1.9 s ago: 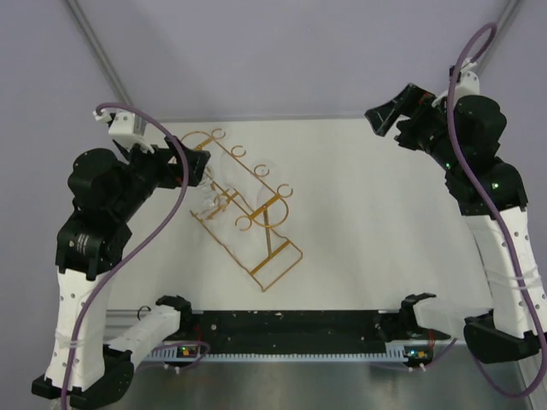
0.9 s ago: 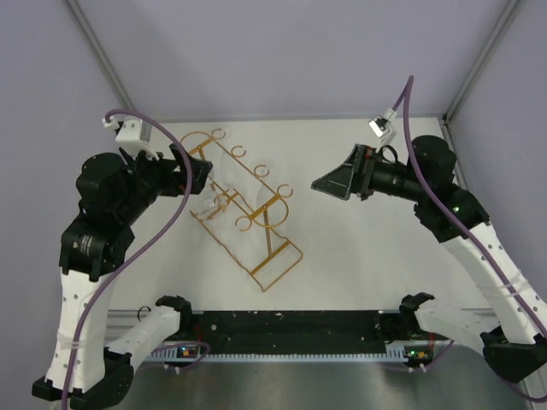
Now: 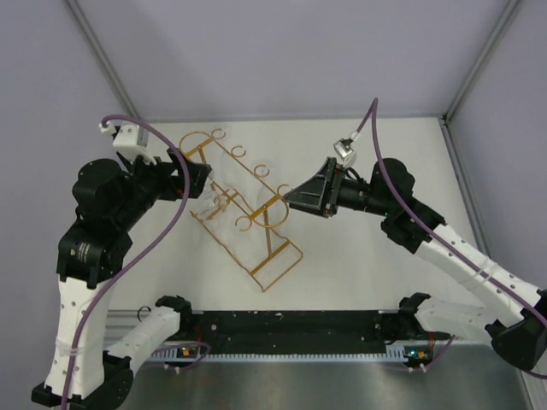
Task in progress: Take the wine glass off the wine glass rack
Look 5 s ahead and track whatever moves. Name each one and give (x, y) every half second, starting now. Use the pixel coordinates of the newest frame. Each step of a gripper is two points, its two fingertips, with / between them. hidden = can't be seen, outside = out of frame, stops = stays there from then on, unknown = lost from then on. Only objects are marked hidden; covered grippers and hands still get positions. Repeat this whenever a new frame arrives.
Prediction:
gold wire wine glass rack: (244, 206) (244, 206) (244, 206) (247, 206) (258, 202) (269, 197) (282, 192) (291, 187) stops
clear wine glass: (211, 195) (211, 195) (211, 195) (214, 195) (228, 195) (240, 193) (253, 190) (266, 187) stops
robot's left gripper: (176, 165)/(208, 165) (175, 166)/(208, 167) (175, 167)/(208, 167) (175, 167)/(208, 167) (178, 169)/(210, 170) (184, 172)/(215, 173) (189, 174)/(219, 176) (199, 176)/(227, 178) (203, 177)/(230, 180) (225, 183)/(243, 182) (242, 184)/(251, 173)
robot's right gripper: (283, 197)/(290, 204) (279, 207)/(282, 211) (279, 211)/(280, 213) (282, 211)/(282, 212) (305, 199)/(306, 200) (326, 186)/(326, 187) (344, 174)/(344, 175) (359, 161)/(359, 162) (355, 158)/(364, 166) (369, 163)/(383, 170) (378, 168)/(392, 174)

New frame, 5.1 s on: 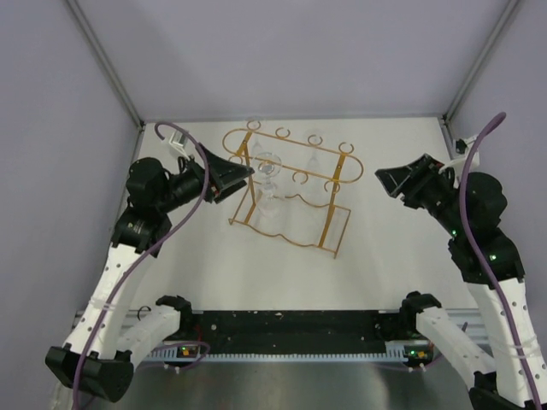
clear wine glass: (269, 186) (269, 186) (269, 186) (266, 186) (266, 181) (265, 179) (266, 181) (264, 182) (263, 181) (263, 182) (258, 190)
robot's left gripper: (245, 182)/(252, 169) (257, 179)/(261, 168) (258, 174)/(260, 168) (258, 172)/(259, 168) (260, 169)/(260, 169) (260, 170)/(260, 170) (259, 174)/(259, 173) (256, 176)/(256, 176) (255, 175)/(255, 174) (256, 173)/(256, 172) (248, 183)/(249, 183)
robot's right gripper: (378, 170)/(392, 176) (377, 177)/(390, 182) (378, 180)/(389, 184) (378, 182)/(389, 186) (378, 183)/(388, 187) (378, 184)/(388, 188) (378, 184)/(387, 189) (379, 185)/(388, 189) (379, 185)/(387, 189) (378, 186)/(386, 190) (371, 188)/(381, 192)

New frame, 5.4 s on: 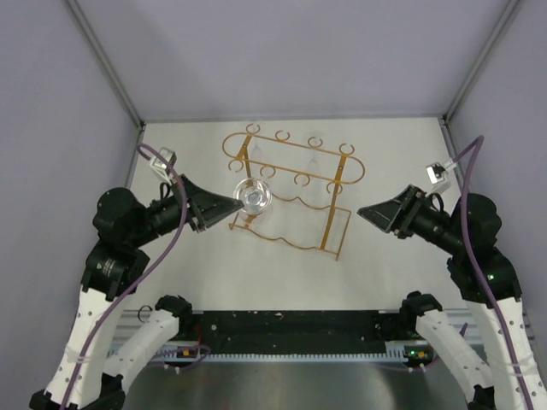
clear wine glass: (253, 196) (249, 218) (257, 200) (268, 173) (268, 164) (277, 159) (284, 161) (287, 156) (287, 154) (290, 165) (301, 194)
robot's left gripper: (242, 202)/(242, 201) (235, 227)/(235, 227) (234, 217)/(234, 217) (240, 197)/(239, 199) (235, 211)/(235, 213) (254, 194)/(254, 195) (259, 199)/(259, 200) (262, 202)/(262, 204) (260, 204)/(260, 207) (253, 215)/(250, 241) (258, 208)/(254, 224)
robot's right gripper: (359, 208)/(368, 211) (355, 224)/(360, 225) (351, 217)/(352, 218) (325, 208)/(325, 210) (303, 194)/(302, 197) (289, 184)/(287, 187) (277, 175)/(275, 180) (269, 179)/(268, 181) (268, 181)/(268, 182) (271, 185)/(271, 186) (293, 227)/(294, 226)

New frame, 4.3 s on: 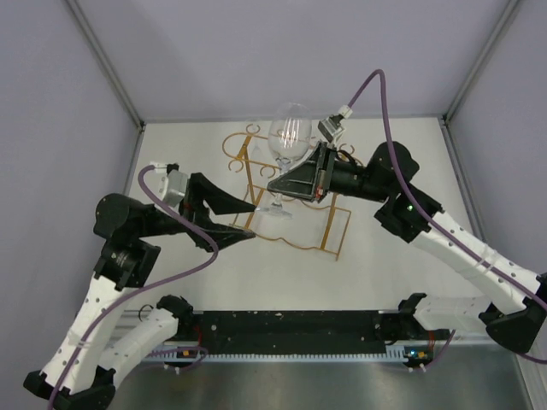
clear wine glass: (286, 155) (297, 184) (309, 218) (312, 241) (310, 246) (309, 245) (307, 245) (305, 244) (302, 243) (301, 243) (298, 247)
robot's left gripper: (255, 208)/(255, 232) (253, 214)/(248, 236) (259, 207)/(256, 216) (265, 215)/(264, 218) (266, 230)/(266, 232) (267, 230)/(267, 231) (270, 232)/(271, 232) (270, 233)/(271, 234) (272, 233)/(272, 233) (273, 233)/(273, 234) (270, 239)/(270, 239)
robot's right gripper: (268, 185)/(268, 185) (283, 214)/(284, 213) (313, 247)/(314, 245) (324, 272)/(324, 270) (325, 263)/(325, 260) (324, 263)/(325, 260) (322, 264)/(323, 261) (322, 261)/(323, 258) (324, 257)/(325, 254) (324, 254)/(325, 251) (321, 255)/(324, 244)

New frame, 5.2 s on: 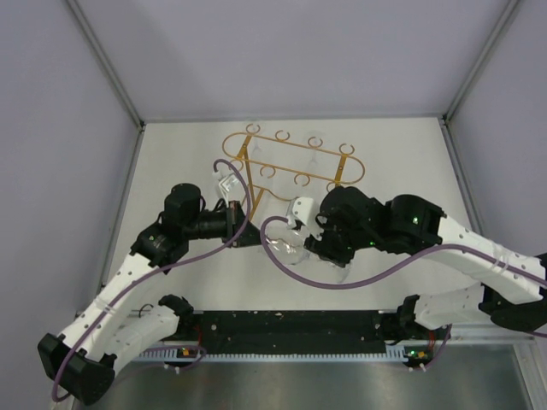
clear wine glass: (297, 250) (270, 247) (244, 246) (220, 224) (202, 197) (202, 169) (203, 173) (204, 176) stops
robot's left gripper: (269, 240)/(269, 240) (243, 236)/(244, 236) (216, 236)/(216, 237) (191, 218)/(192, 218) (176, 194)/(177, 194) (176, 163)/(177, 163) (178, 163)/(179, 163) (183, 168)/(184, 168) (184, 166)/(186, 166) (181, 158)/(189, 157) (181, 152)/(191, 150)
robot's right gripper: (321, 256)/(325, 244) (325, 249)/(330, 236) (324, 248)/(330, 234) (325, 248)/(331, 234) (323, 239)/(331, 227) (324, 236)/(333, 226) (323, 235)/(332, 226) (320, 237)/(329, 227) stops

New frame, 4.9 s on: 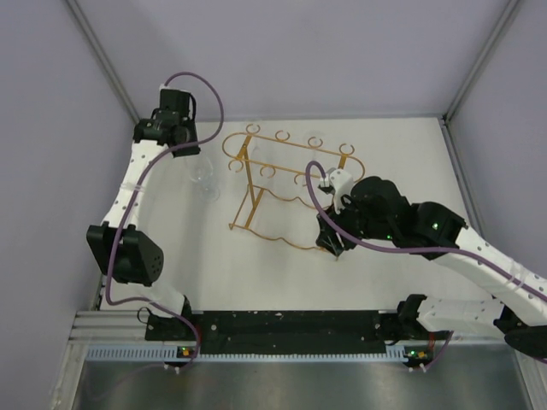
robot's left gripper: (182, 152)/(191, 151) (187, 159)/(197, 157) (216, 184)/(224, 183) (247, 207)/(252, 207) (244, 212)/(247, 212) (236, 193)/(241, 192) (240, 187)/(245, 186) (242, 181)/(247, 180) (243, 175)/(248, 174) (243, 172)/(249, 170) (243, 155)/(249, 153)
robot's right gripper: (318, 241)/(330, 228) (328, 231)/(340, 217) (350, 185)/(368, 177) (369, 161)/(378, 159) (375, 173)/(387, 172) (360, 169)/(373, 167) (354, 163)/(366, 162) (356, 163)/(364, 162) (358, 167)/(363, 167) (360, 172)/(365, 172) (355, 177)/(362, 176)

